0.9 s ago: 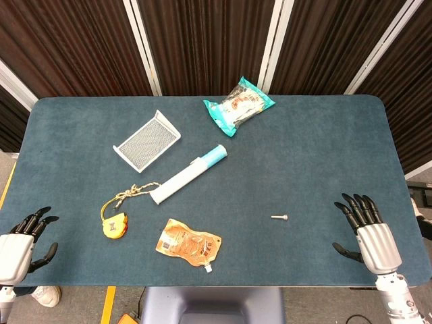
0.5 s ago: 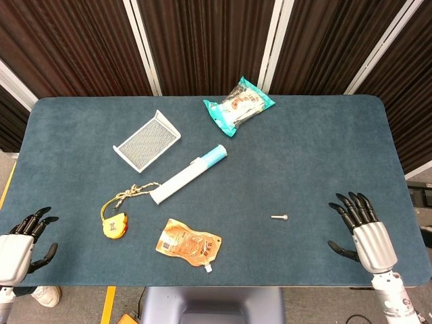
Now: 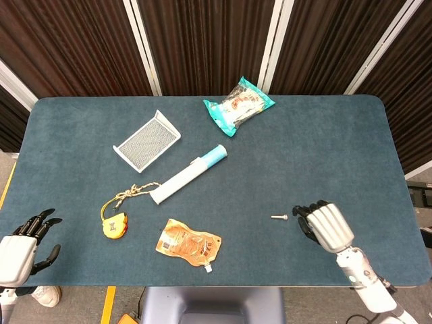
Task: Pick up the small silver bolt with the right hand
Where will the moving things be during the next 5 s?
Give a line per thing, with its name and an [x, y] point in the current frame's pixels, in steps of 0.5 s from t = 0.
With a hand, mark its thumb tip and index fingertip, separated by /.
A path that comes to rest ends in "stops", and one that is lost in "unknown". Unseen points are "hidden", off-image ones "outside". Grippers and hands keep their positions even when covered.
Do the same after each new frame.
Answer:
right robot hand: [300, 219]/[294, 214] [277, 215]/[273, 208] [275, 221]/[270, 209] [275, 221]/[271, 211] [277, 220]/[273, 213] [276, 220]/[273, 215] [276, 219]/[274, 215] [274, 220]/[272, 215] [273, 220]/[272, 214] [278, 218]/[277, 213] [281, 217]/[280, 212]

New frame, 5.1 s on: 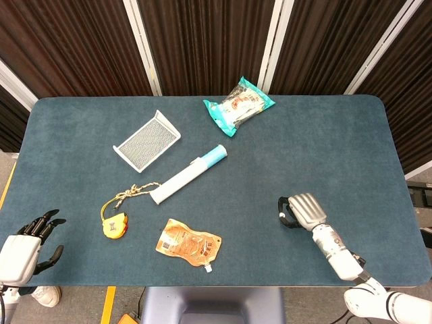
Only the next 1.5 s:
right robot hand: [281, 217]/[281, 212] [285, 216]/[284, 210] [285, 220]/[283, 210] [291, 222]/[285, 196]

